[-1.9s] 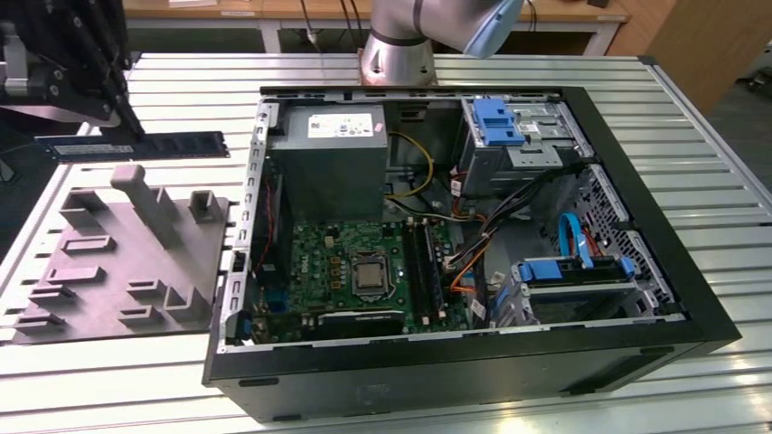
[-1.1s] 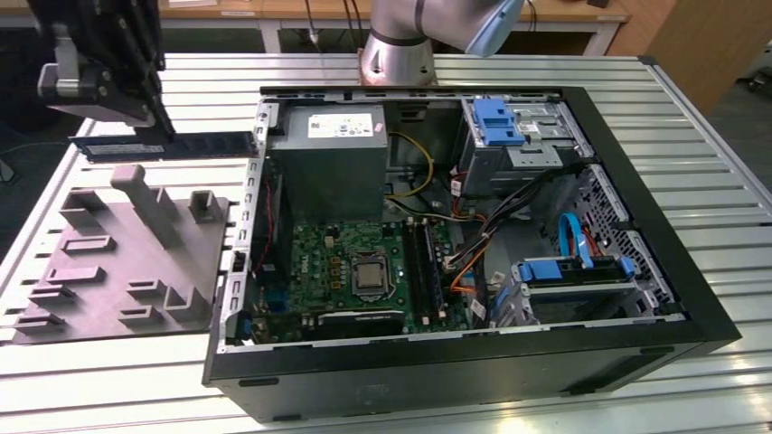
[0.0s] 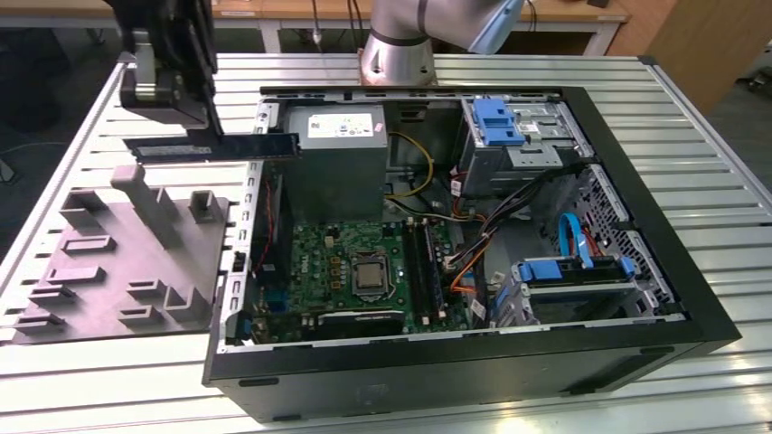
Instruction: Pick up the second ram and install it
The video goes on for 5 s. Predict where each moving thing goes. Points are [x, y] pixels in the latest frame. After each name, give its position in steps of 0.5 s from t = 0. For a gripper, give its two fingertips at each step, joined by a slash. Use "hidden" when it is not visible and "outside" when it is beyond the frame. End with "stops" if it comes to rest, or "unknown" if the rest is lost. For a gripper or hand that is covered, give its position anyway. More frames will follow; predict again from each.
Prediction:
blue RAM stick: [212, 147] [233, 150] [259, 152] [282, 153] [301, 155] [312, 156] [321, 156] [331, 162] [342, 168] [352, 174] [361, 179]
gripper: [211, 156]/[211, 157] [232, 158]/[232, 159] [258, 159]/[258, 160] [283, 160]/[283, 161] [302, 162]/[302, 163] [303, 162]/[303, 163] [319, 162]/[319, 163] [342, 165]/[342, 166] [353, 171]/[353, 172] [354, 178]/[354, 179] [362, 184]/[362, 185]

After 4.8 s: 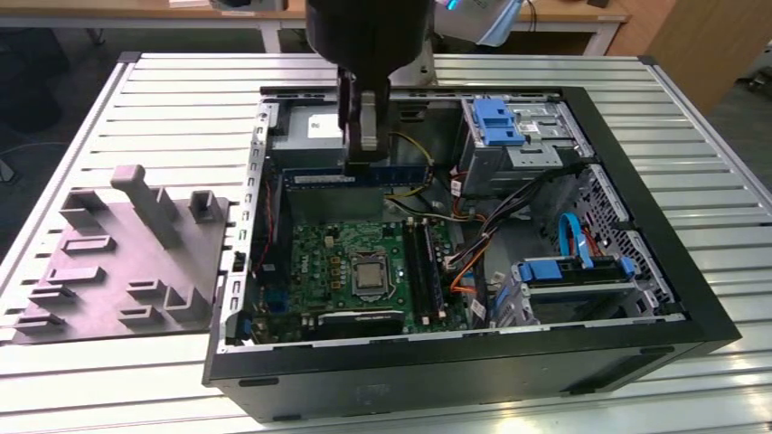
blue RAM stick: [358, 177] [364, 183] [370, 189] [376, 194] [382, 200] [382, 203] [382, 206] stops
gripper: [357, 182]/[357, 183] [370, 187]/[370, 188] [382, 192]/[382, 194] [385, 198]/[385, 200] [384, 204]/[385, 205] [384, 210]/[384, 211] stops

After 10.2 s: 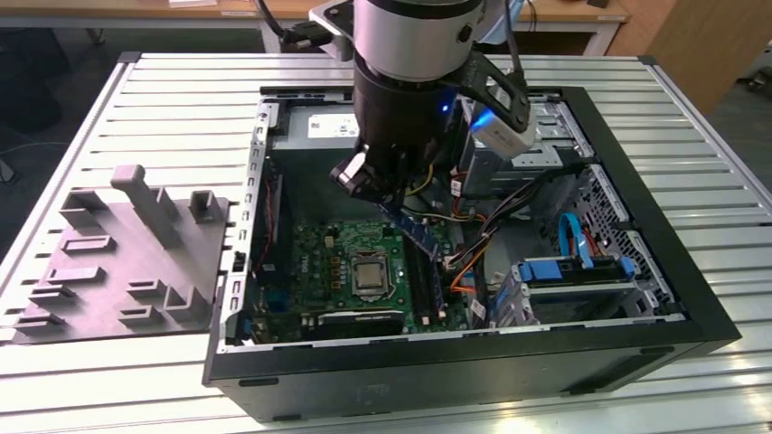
blue RAM stick: [394, 212] [395, 213] [396, 214] [397, 214] [397, 215] [398, 216] [398, 216] [399, 217] [399, 217] [401, 217] [412, 218]
gripper: [394, 213]/[393, 214] [395, 213]/[394, 214] [396, 214]/[395, 215] [397, 215]/[396, 215] [398, 215]/[397, 216] [399, 216]/[398, 217] [400, 217]/[399, 217] [401, 217]/[399, 218] [401, 218]/[400, 218] [403, 218]/[401, 218] [413, 218]/[412, 218]

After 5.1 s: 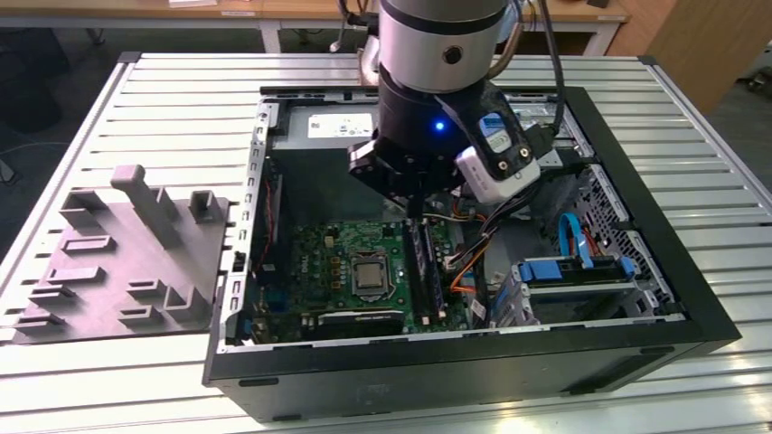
blue RAM stick: [414, 218] [415, 223] [416, 229] [415, 234] [414, 240] [415, 244] [417, 248] [420, 251] [422, 254] [422, 258] [421, 261]
gripper: [416, 218]/[414, 218] [419, 222]/[418, 222] [418, 227]/[417, 227] [418, 232]/[416, 232] [417, 237]/[416, 237] [418, 241]/[417, 241] [426, 244]/[425, 244] [426, 248]/[425, 248] stops

